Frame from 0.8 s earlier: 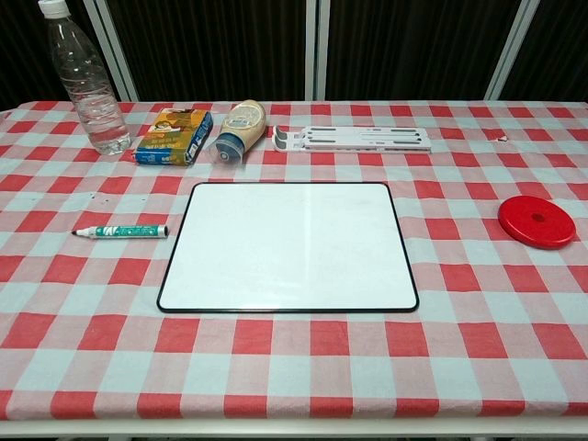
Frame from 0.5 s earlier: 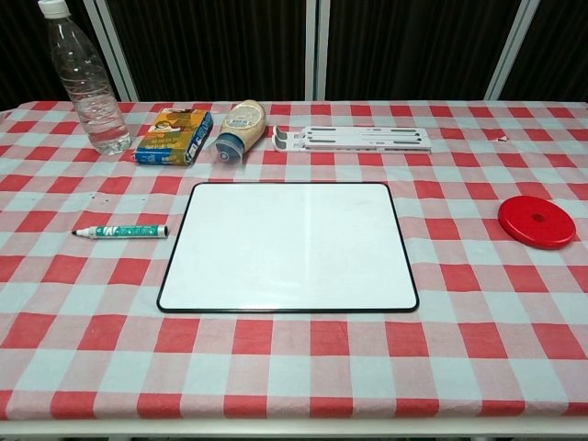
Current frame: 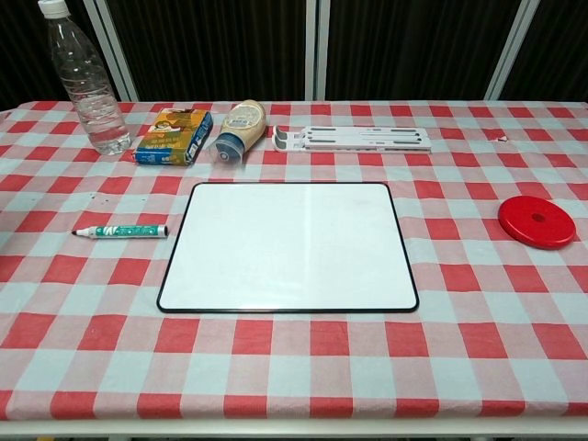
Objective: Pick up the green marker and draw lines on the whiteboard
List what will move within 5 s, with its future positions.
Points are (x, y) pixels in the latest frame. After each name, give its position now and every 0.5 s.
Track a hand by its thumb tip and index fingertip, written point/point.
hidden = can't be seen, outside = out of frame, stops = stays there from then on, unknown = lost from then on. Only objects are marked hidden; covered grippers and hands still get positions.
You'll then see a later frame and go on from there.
green marker: (120, 232) (120, 232) (120, 232) (120, 232) (120, 232) (128, 218) (141, 177) (165, 155) (230, 180) (241, 196) (269, 198)
left robot hand: outside (79, 207)/(104, 167) (114, 235)/(135, 203) (125, 242)/(140, 217) (128, 241)/(139, 223) (134, 227)/(143, 210) (143, 186)/(150, 165) (166, 163)/(170, 140) (230, 187)/(232, 164) (243, 202)/(247, 180) (271, 204)/(276, 182)

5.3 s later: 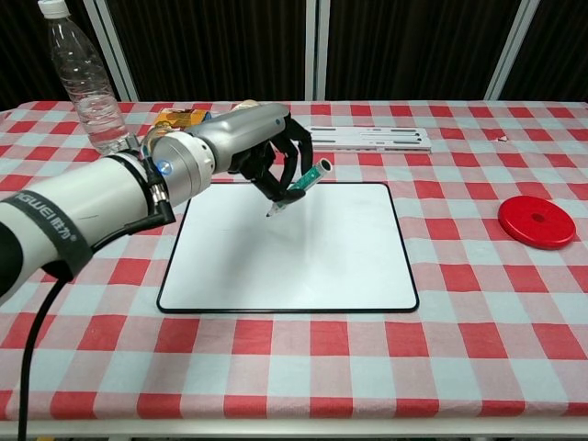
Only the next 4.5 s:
green marker: (300, 187) (250, 202) (277, 214) (274, 216) (246, 217) (269, 232) (313, 224) (206, 177) (120, 178) (120, 202)
left robot hand: (302, 193)/(306, 172) (252, 209)/(256, 187) (281, 219)/(285, 200) (277, 222)/(282, 202) (249, 224)/(255, 204) (274, 239)/(278, 219) (317, 231)/(322, 211) (208, 187)/(217, 167) (123, 188)/(134, 171) (114, 205)/(147, 159)

